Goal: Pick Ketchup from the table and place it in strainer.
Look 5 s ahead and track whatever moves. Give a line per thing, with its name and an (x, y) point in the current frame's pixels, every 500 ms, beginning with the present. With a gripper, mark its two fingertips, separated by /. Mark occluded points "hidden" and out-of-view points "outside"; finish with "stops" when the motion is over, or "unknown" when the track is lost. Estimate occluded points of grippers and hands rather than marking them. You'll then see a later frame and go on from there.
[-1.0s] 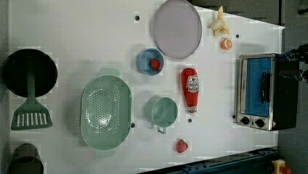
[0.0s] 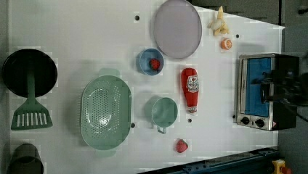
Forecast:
red ketchup bottle: (190, 89) (190, 89) (190, 89) (190, 89) (192, 86) (205, 82) (197, 87) (164, 100) (130, 113) (110, 118) (106, 116)
black robot gripper: (252, 82)/(264, 99) (227, 84)/(237, 94) (203, 86)/(210, 90) (184, 91)/(190, 91) (184, 89)/(189, 90) (195, 86)/(200, 87) (185, 91)/(191, 92) (151, 104)/(158, 105) (117, 118)/(126, 118) (104, 117)/(114, 118) (142, 103)/(154, 106)

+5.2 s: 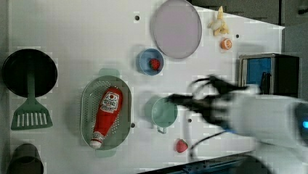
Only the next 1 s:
black robot gripper: (167, 98)/(180, 101) (271, 68)/(278, 92) outside

